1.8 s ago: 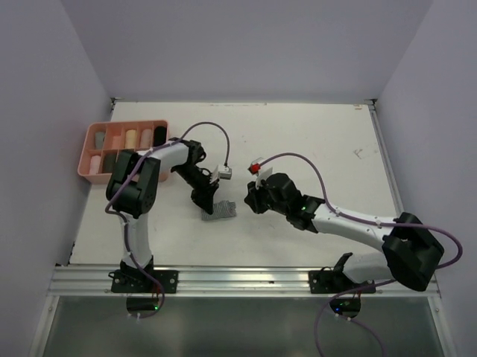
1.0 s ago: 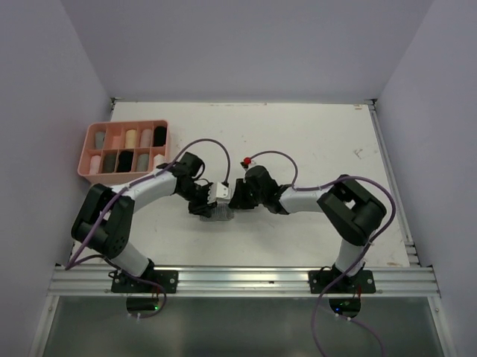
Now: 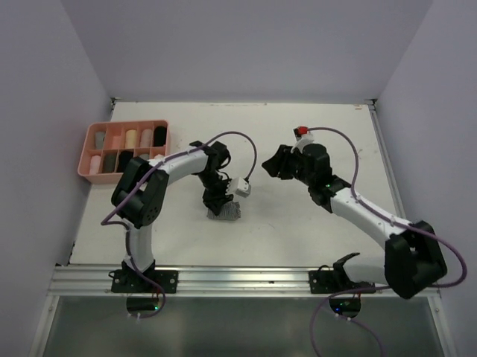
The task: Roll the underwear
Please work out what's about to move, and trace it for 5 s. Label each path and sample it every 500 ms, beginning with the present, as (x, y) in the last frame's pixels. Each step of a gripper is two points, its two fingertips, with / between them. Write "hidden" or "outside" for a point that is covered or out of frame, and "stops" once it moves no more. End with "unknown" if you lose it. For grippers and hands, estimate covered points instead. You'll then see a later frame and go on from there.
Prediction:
grey striped underwear: (224, 211) (224, 216) (216, 236) (213, 238) (210, 237) (208, 229) (208, 218) (210, 217) (210, 216) hidden hidden
robot's left gripper: (219, 212)/(218, 216) (219, 217)/(219, 220) (210, 235)/(210, 236) (209, 237)/(209, 238) (207, 232)/(207, 235) (205, 173)/(206, 182) (169, 153)/(174, 170) (198, 208)/(194, 230) (211, 205)/(206, 226) (213, 209)/(210, 219) (213, 211)/(210, 220)
robot's right gripper: (262, 164)/(271, 164) (237, 209)/(244, 196) (225, 234)/(229, 219) (215, 245)/(217, 226) (215, 245)/(216, 230) (210, 240)/(213, 227) (215, 223)/(220, 213) (214, 223)/(218, 213) (214, 224)/(218, 214) (215, 223)/(218, 213) (221, 219)/(228, 208)

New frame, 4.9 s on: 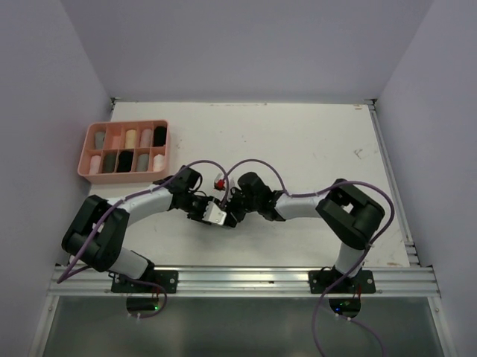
grey striped underwear: hidden (212, 214) (177, 136) hidden hidden hidden hidden hidden hidden hidden (115, 138)
robot's left gripper: (213, 211)/(210, 220) (205, 210)/(205, 218) (173, 143)/(181, 147) (108, 124)/(117, 126) (97, 123)/(106, 125) (102, 137)/(110, 140) (108, 141)/(116, 144) (112, 140)/(120, 142) (112, 142)/(119, 143) (109, 140)/(121, 142) (107, 137)/(122, 140)
robot's right gripper: (219, 220)/(225, 210) (249, 186)/(265, 178) (255, 186)/(272, 179) (258, 184)/(279, 177) (260, 184)/(282, 177) (263, 191)/(284, 184) stops

